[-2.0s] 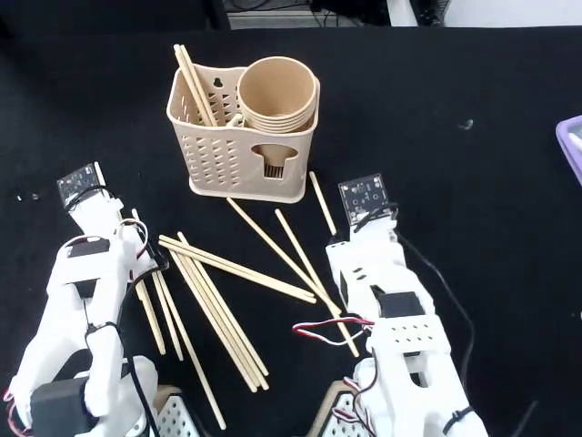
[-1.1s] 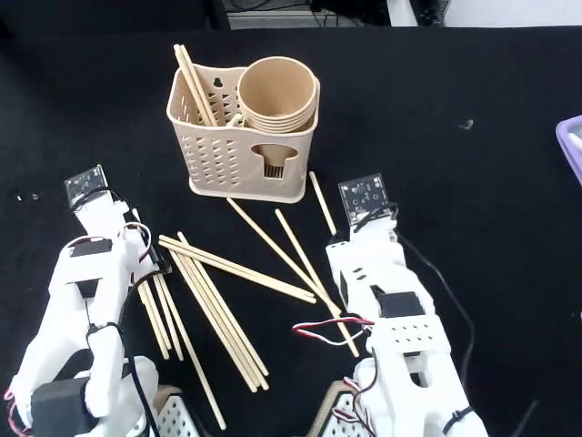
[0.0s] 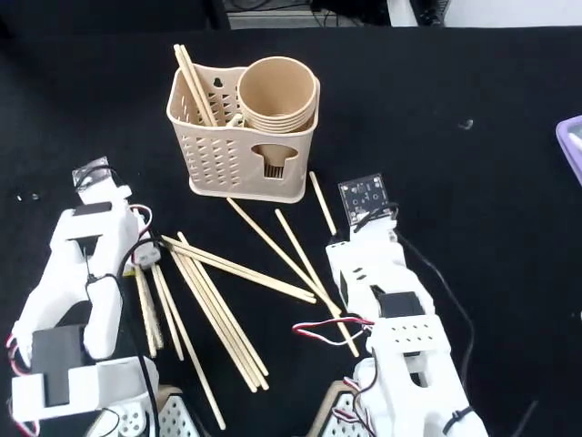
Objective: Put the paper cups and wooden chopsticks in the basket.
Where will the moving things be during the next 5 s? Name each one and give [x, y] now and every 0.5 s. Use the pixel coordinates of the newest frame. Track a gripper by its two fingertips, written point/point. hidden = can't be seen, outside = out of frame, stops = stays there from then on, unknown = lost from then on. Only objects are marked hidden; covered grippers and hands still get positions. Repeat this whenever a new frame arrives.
wooden chopstick: [115, 227] [96, 197] [114, 178] [115, 178] [126, 217] [126, 217] [126, 217] [125, 216] [123, 217] [123, 218] [104, 214]
wooden chopstick: [142, 273] [125, 262] [135, 246] [138, 255] [130, 249] [130, 249] [130, 249] [128, 248] [126, 248] [126, 247] [112, 242]
wooden chopstick: [139, 280] [122, 271] [134, 253] [133, 242] [156, 246] stops
wooden chopstick: [157, 284] [157, 284] [157, 284] [157, 284] [157, 284] [157, 284] [157, 284] [153, 280] [148, 275] stops
left gripper: [129, 270]/[144, 266] [111, 242]/[125, 238] [121, 228]/[135, 224] [118, 235]/[141, 231] [113, 254]/[142, 249] [114, 256]/[142, 249] [114, 258]/[143, 249] [113, 255]/[140, 245] [113, 250]/[137, 240] [116, 248]/[136, 239] [101, 238]/[117, 231]

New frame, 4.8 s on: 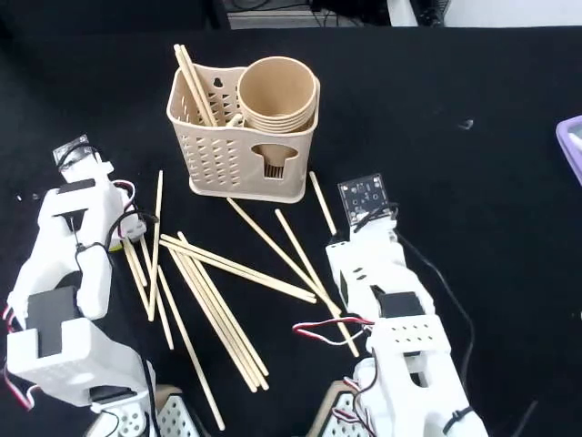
wooden chopstick: [122, 218] [77, 208] [36, 143] [50, 66] [135, 36] [179, 39] [193, 65] [200, 94] stops
wooden chopstick: [127, 246] [90, 237] [50, 176] [65, 89] [144, 54] [184, 56] [204, 80] [221, 106] stops
left gripper: [118, 246]/[135, 239] [76, 226]/[90, 218] [35, 160]/[47, 153] [49, 69]/[66, 63] [121, 28]/[139, 24] [170, 40]/[187, 37] [182, 56]/[201, 54] [163, 74]/[184, 71] [80, 139]/[103, 133] [75, 220]/[94, 217] [79, 232]/[96, 227]
right gripper: [344, 246]/[360, 243] [344, 246]/[360, 243] [344, 246]/[360, 243] [344, 246]/[360, 243] [344, 246]/[360, 243] [344, 246]/[360, 243] [344, 246]/[360, 243] [349, 245]/[366, 243] [368, 245]/[391, 245] [362, 251]/[398, 251] [366, 248]/[395, 248]

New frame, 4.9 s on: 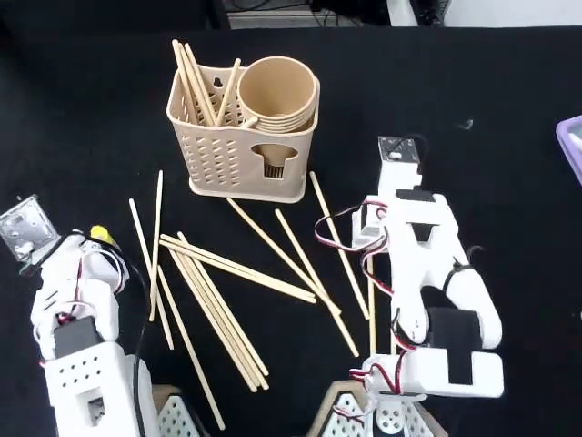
wooden chopstick: [371, 294] [374, 285] [375, 274] [374, 265] [374, 264] [375, 264] [376, 263] [382, 257] stops
wooden chopstick: [391, 280] [385, 272] [381, 257] [378, 242] [375, 241] [372, 241] [372, 240] [377, 231] [379, 225] [379, 231] [380, 231]
right gripper: [365, 249]/[397, 249] [370, 244]/[391, 244] [371, 227]/[387, 227] [368, 210]/[384, 209] [365, 221]/[380, 219] [361, 232]/[376, 228] [362, 233]/[377, 230] [370, 230]/[384, 227] [373, 227]/[386, 224] [372, 232]/[386, 230] [374, 232]/[387, 229]

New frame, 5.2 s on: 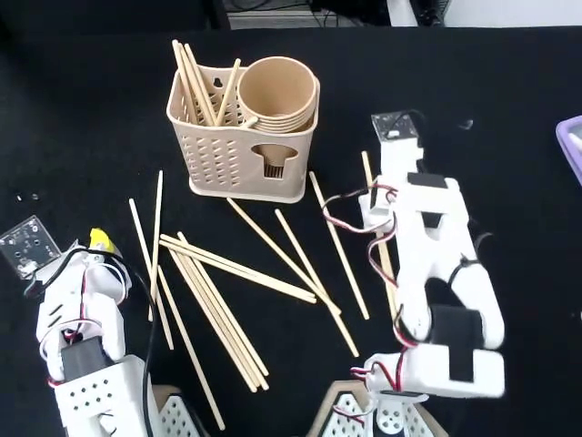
wooden chopstick: [385, 253] [387, 252] [366, 260] [371, 254] [400, 173] [366, 85] [244, 56] [188, 42] [184, 54] [181, 69] [184, 91]
wooden chopstick: [381, 229] [382, 225] [357, 232] [362, 226] [392, 142] [361, 54] [239, 31] [181, 21] [175, 34] [174, 47] [187, 66]
left gripper: [79, 237]/[95, 229] [79, 237]/[95, 229] [79, 237]/[95, 229] [79, 237]/[95, 229] [85, 237]/[100, 229] [94, 238]/[109, 229] stops
right gripper: [375, 229]/[388, 227] [376, 227]/[390, 225] [350, 236]/[364, 231] [356, 230]/[369, 226] [386, 156]/[402, 152] [354, 71]/[373, 67] [227, 26]/[248, 23] [166, 7]/[183, 6] [162, 24]/[178, 20] [169, 53]/[184, 47] [219, 131]/[236, 123]

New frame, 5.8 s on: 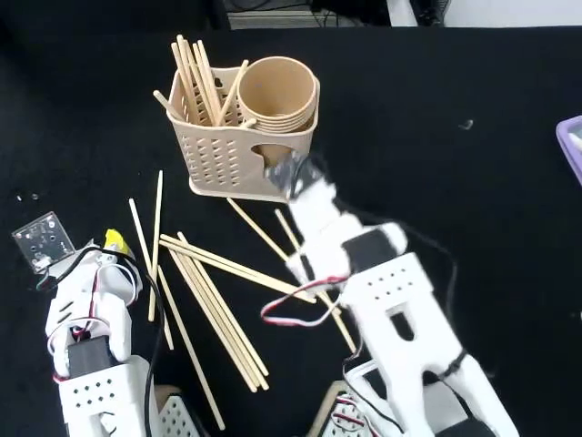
wooden chopstick: [284, 256] [284, 256] [281, 258] [273, 258] [252, 214] [210, 118] [162, 47] [154, 34] [159, 43] [168, 56] [177, 70]
wooden chopstick: [316, 282] hidden hidden [306, 288] [288, 245] [245, 156] [186, 78] [170, 57] [171, 61] [176, 70] [182, 80]
right gripper: [298, 256]/[319, 245] [287, 287]/[320, 268] [286, 288]/[312, 270] [287, 281]/[300, 270] [272, 244]/[285, 234] [239, 167]/[251, 157] [182, 89]/[195, 79] [144, 32]/[157, 23] [145, 34]/[160, 24] [156, 51]/[173, 40] [166, 68]/[186, 56]

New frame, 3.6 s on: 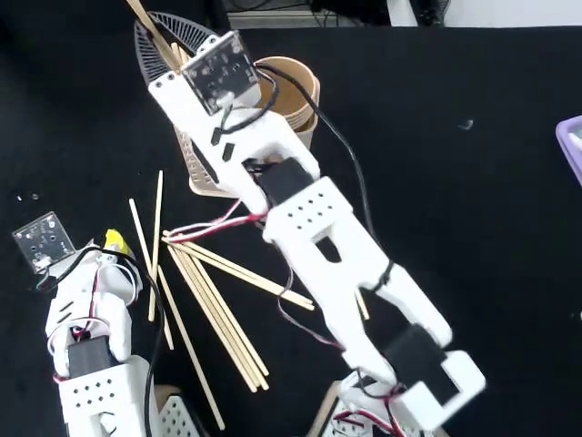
wooden chopstick: [152, 32] [161, 46] [169, 59] [178, 73] [193, 103] stops
wooden chopstick: [166, 53] [172, 63] [177, 72] [183, 82] [193, 108] stops
wooden chopstick: [238, 268] [238, 268] [238, 268] [238, 268] [238, 268] [238, 268] [238, 268] [246, 261] [254, 254] [249, 218] [220, 120]
wooden chopstick: [238, 274] [238, 274] [238, 274] [238, 274] [238, 274] [238, 274] [238, 274] [246, 266] [254, 259] [250, 222] [219, 125]
right gripper: [136, 21]/[150, 12] [147, 38]/[163, 28] [158, 54]/[175, 43] [168, 71]/[188, 59] [173, 78]/[195, 66] [235, 239]/[257, 223] [234, 281]/[252, 264] [245, 274]/[260, 260] [257, 267]/[268, 256] [255, 235]/[266, 225] [225, 153]/[238, 145]

